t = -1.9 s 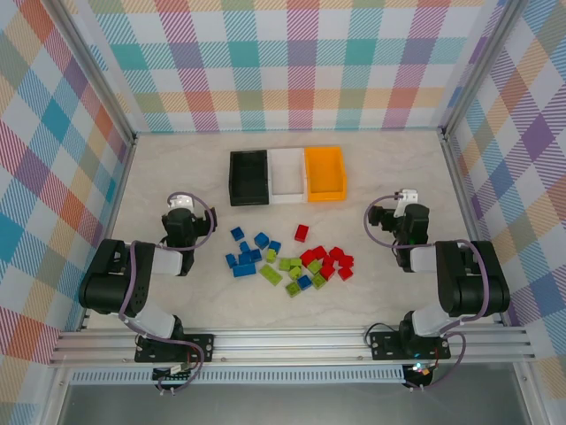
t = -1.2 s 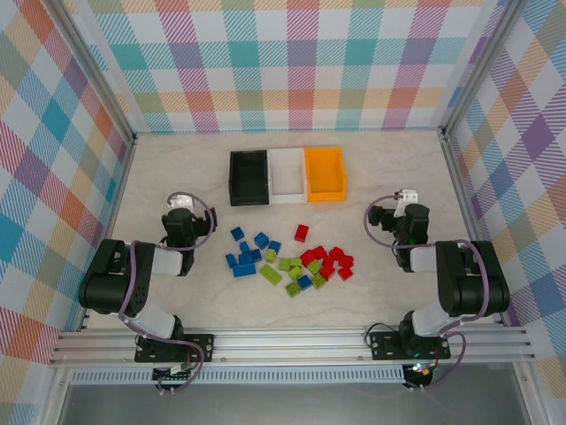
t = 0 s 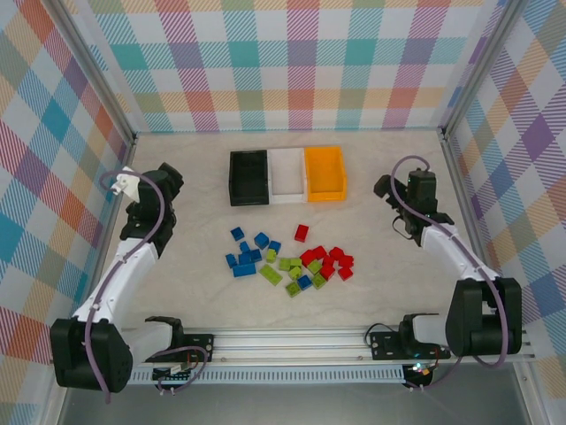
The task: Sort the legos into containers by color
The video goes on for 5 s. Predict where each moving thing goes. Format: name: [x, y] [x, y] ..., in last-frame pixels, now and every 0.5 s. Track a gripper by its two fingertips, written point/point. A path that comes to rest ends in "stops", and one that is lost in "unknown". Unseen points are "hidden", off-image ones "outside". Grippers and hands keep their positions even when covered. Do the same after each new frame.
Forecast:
red rectangular lego brick: [302, 233] [302, 233] [302, 233] [305, 236] [308, 230] [317, 195] [317, 181] stops
robot's left gripper: [140, 197]/[161, 171] [198, 215]/[224, 198] [201, 230]/[227, 214] [200, 233]/[226, 217] [205, 232]/[233, 217] [211, 229]/[239, 216] [213, 238]/[240, 226] [216, 254]/[236, 247] [221, 261]/[233, 257] [222, 257]/[228, 255] [235, 177]/[241, 174]
robot's right gripper: [383, 184]/[407, 201] [303, 218]/[328, 218] [297, 227]/[318, 229] [300, 230]/[314, 231] [304, 225]/[310, 226] [326, 156]/[332, 158] [314, 164]/[329, 167] [322, 171]/[337, 175] [324, 183]/[339, 186] [325, 184]/[339, 188] [327, 194]/[342, 198]

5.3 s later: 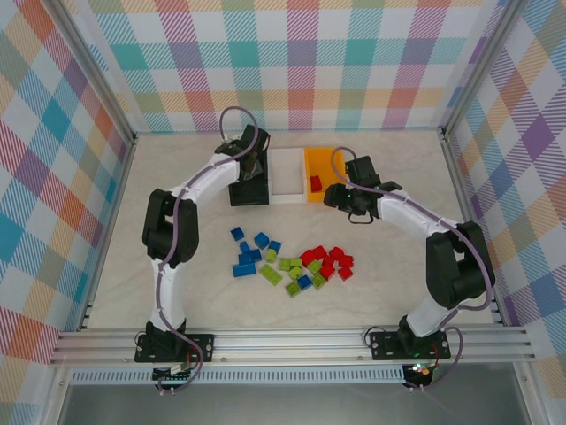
red lego brick: [326, 272] [326, 272] [326, 272] [326, 272] hidden hidden hidden [325, 177] [329, 181] stops
robot's left gripper: [238, 171]/[244, 169] [235, 173]/[254, 168] [241, 193]/[272, 185] [223, 243]/[254, 235] [222, 245]/[253, 237] [222, 245]/[253, 237] [222, 244]/[253, 236] [219, 247]/[250, 239] [217, 247]/[248, 239] [220, 249]/[246, 243] [224, 232]/[247, 224]
robot's right gripper: [329, 199]/[343, 203] [324, 206]/[340, 210] [310, 241]/[327, 241] [323, 274]/[340, 271] [320, 273]/[337, 269] [322, 271]/[333, 268] [321, 230]/[331, 229] [320, 169]/[328, 170] [317, 166]/[334, 168] [311, 190]/[329, 190] [316, 200]/[334, 200]

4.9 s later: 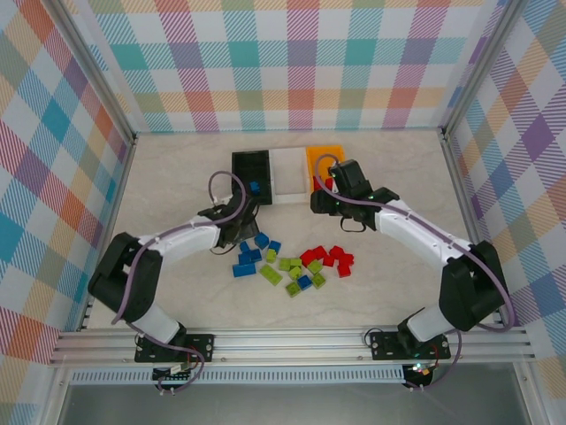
robot's left gripper: [223, 234]/[247, 226] [225, 237]/[241, 230] [227, 230]/[237, 227] [243, 173]/[253, 170] [233, 174]/[242, 172] [229, 181]/[255, 174] [241, 220]/[272, 214] [225, 241]/[255, 233] stops
robot's right gripper: [315, 202]/[333, 202] [318, 204]/[336, 205] [319, 203]/[337, 203] [320, 208]/[338, 209] [322, 206]/[340, 206] [321, 209]/[340, 210] [320, 247]/[338, 246] [331, 249]/[347, 249] [321, 263]/[338, 261] [337, 277]/[355, 276] [340, 276]/[354, 275]

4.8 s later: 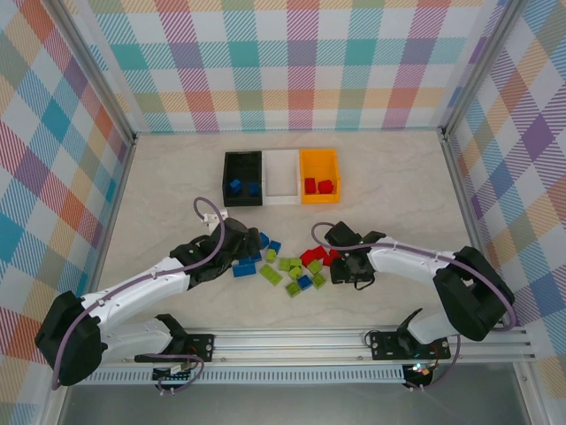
long blue lego brick: [244, 270] [244, 270] [244, 270] [244, 270] [244, 270] [244, 270] [244, 270] [244, 270] [245, 276] [245, 283] [246, 288]
robot's left gripper: [221, 243]/[252, 235] [222, 245]/[252, 237] [222, 245]/[252, 237] [222, 246]/[252, 238] [221, 252]/[252, 245] [252, 230]/[275, 230] [246, 231]/[266, 233] [251, 235]/[269, 238] [253, 239]/[265, 240] [238, 196]/[251, 195] [232, 169]/[243, 167]
robot's right gripper: [338, 277]/[355, 275] [336, 271]/[352, 269] [340, 263]/[349, 262] [318, 173]/[326, 173] [310, 170]/[326, 172] [319, 179]/[336, 180] [326, 198]/[342, 200] stops

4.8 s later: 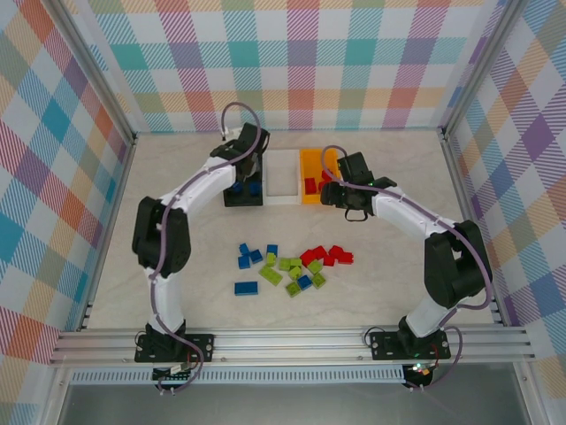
red lego brick: [328, 261] [328, 261] [328, 261] [328, 261] hidden hidden hidden hidden hidden [320, 180] [320, 180]
red lego brick: [336, 252] [336, 252] [336, 252] hidden hidden [315, 233] [312, 231] [309, 228] stops
red lego brick: [346, 258] [346, 258] [346, 258] [346, 258] hidden hidden hidden hidden [373, 225] stops
robot's left gripper: [230, 163]/[242, 161] [230, 169]/[250, 165] [230, 181]/[263, 173] [227, 240]/[258, 233] [225, 243]/[256, 235] [224, 242]/[255, 235] [222, 242]/[253, 234] [222, 243]/[252, 236] [217, 248]/[248, 241] [228, 248]/[250, 243] [233, 249]/[248, 246]
robot's right gripper: [326, 196]/[343, 198] [324, 200]/[341, 202] [313, 215]/[330, 215] [324, 255]/[340, 254] [321, 258]/[337, 257] [319, 260]/[334, 260] [323, 256]/[332, 256] [321, 197]/[330, 197] [313, 169]/[324, 170] [313, 169]/[328, 171] [318, 195]/[332, 196]

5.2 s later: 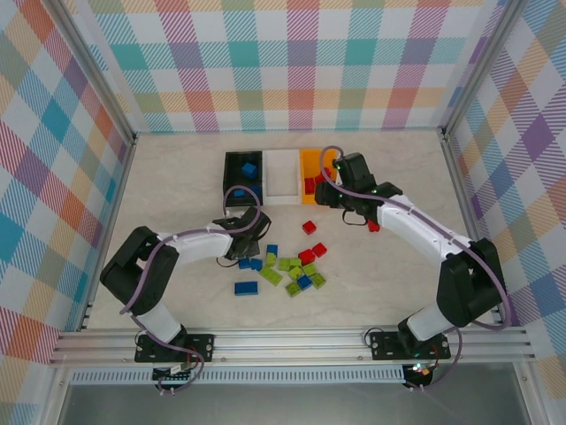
red lego brick: [373, 225] [373, 225] [373, 225] hidden [373, 225] [373, 225] [370, 225] [367, 223] hidden [317, 172] [310, 171]
robot's left gripper: [236, 249]/[246, 247] [237, 226]/[243, 224] [239, 166]/[245, 164] [231, 170]/[250, 165] [240, 184]/[272, 175] [233, 241]/[264, 234] [234, 238]/[265, 232] [234, 238]/[265, 231] [228, 240]/[259, 233] [219, 250]/[251, 244] [225, 265]/[249, 262]
robot's right gripper: [319, 193]/[334, 194] [321, 198]/[336, 199] [325, 203]/[340, 205] [326, 206]/[344, 208] [356, 213]/[375, 219] [368, 215]/[385, 222] [362, 222]/[376, 226] [365, 224]/[374, 226] [325, 165]/[333, 167] [312, 162]/[328, 164] [317, 183]/[333, 184]

